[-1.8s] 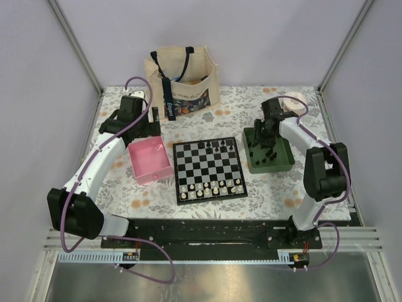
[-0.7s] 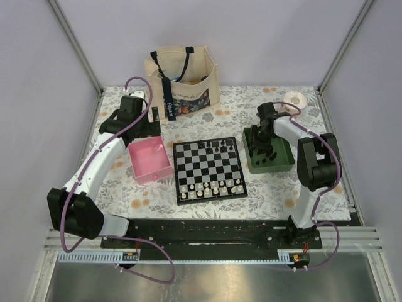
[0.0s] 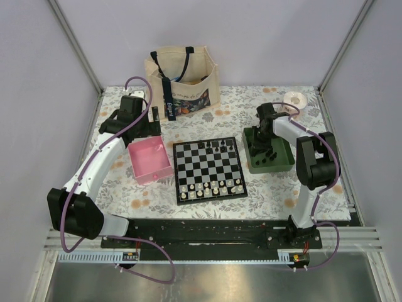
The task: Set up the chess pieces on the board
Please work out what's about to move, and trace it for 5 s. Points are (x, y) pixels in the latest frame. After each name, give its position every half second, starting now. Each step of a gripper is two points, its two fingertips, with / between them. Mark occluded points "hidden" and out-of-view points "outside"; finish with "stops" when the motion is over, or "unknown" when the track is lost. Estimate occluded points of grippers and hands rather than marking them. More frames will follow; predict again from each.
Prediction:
black chess piece: (252, 154) (257, 137) (239, 131) (233, 136) (230, 140) stops
robot's right gripper: (253, 153)/(255, 153) (256, 135)/(258, 135) (238, 129)/(240, 129) (233, 138)/(235, 138) (230, 141)/(232, 140) (229, 142)/(231, 142) (227, 137)/(232, 136) (261, 129)/(269, 130) (268, 146)/(276, 147) (269, 147)/(275, 148) (271, 148)/(272, 149)

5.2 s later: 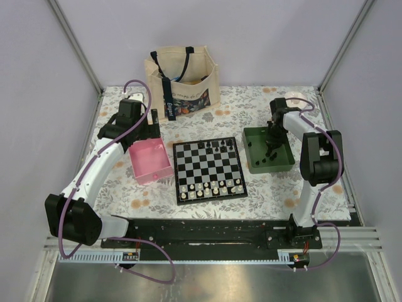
black chess piece: (270, 150) (262, 130) (233, 130) (222, 131) (218, 134) (216, 139) (215, 142) stops
robot's right gripper: (271, 148)/(272, 148) (269, 124)/(270, 124) (229, 128)/(231, 127) (224, 131)/(226, 131) (216, 134)/(218, 134) (214, 140)/(215, 139) (215, 140)/(216, 139) (214, 141)/(217, 141) (212, 136)/(218, 135) (249, 125)/(259, 125) (268, 147)/(276, 148)

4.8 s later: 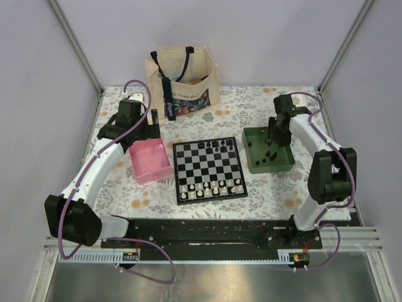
black chess piece: (268, 154) (268, 154) (268, 154) (267, 154) (266, 149) (252, 135) (216, 127) (195, 136) (194, 140) (193, 141) (193, 143)
robot's right gripper: (270, 145)/(279, 146) (265, 148)/(273, 150) (265, 150)/(271, 151) (267, 151)/(269, 151) (267, 151)/(268, 151) (261, 130)/(262, 130) (212, 123)/(213, 123) (193, 134)/(195, 134) (193, 139)/(195, 139) stops

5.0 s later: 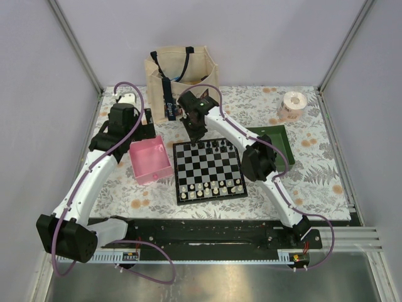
robot's right gripper: (193, 142)/(194, 141) (193, 143)/(194, 142) (193, 143)/(195, 143) (194, 143)/(195, 142) (193, 143)/(195, 142) (189, 142)/(196, 139) (193, 121)/(201, 118) (266, 135)/(276, 136) (273, 150)/(281, 152) stops

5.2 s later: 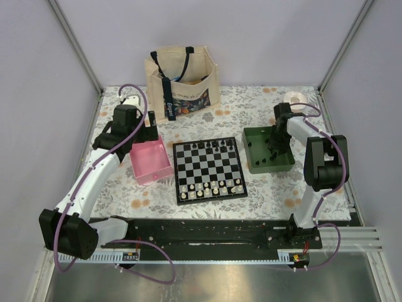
black chess piece: (275, 155) (274, 154) (264, 146) (230, 123) (200, 123) (180, 136) (177, 140) (178, 145) stops
robot's left gripper: (134, 134)/(156, 132) (134, 134)/(156, 132) (134, 134)/(157, 132) (134, 134)/(157, 132) (129, 132)/(152, 129) (121, 130)/(145, 125) stops
robot's right gripper: (273, 152)/(279, 154) (275, 153)/(277, 153) (276, 143)/(277, 143) (252, 117)/(252, 117) (193, 115)/(194, 115) (179, 135)/(179, 135) (177, 138)/(178, 138) (178, 143)/(178, 143) (179, 146)/(179, 146) (179, 146)/(181, 145) (175, 145)/(182, 142)

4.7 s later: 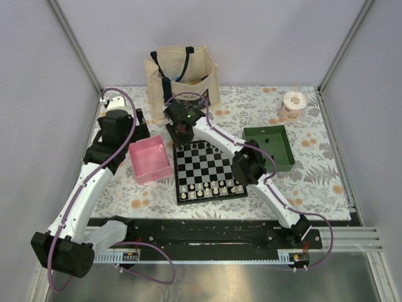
black chess piece: (272, 158) (272, 158) (272, 158) (272, 158) (272, 156) (272, 152) (272, 148) (259, 139) (227, 131) (196, 135) (190, 140)
robot's right gripper: (177, 147)/(182, 144) (175, 136)/(182, 133) (252, 108)/(261, 109) (270, 149)/(278, 151) (269, 155)/(276, 156) (272, 157)/(274, 157) (273, 147)/(275, 147) (259, 139)/(260, 139) (229, 131)/(230, 131) (195, 134)/(196, 134) (190, 140)/(191, 140)

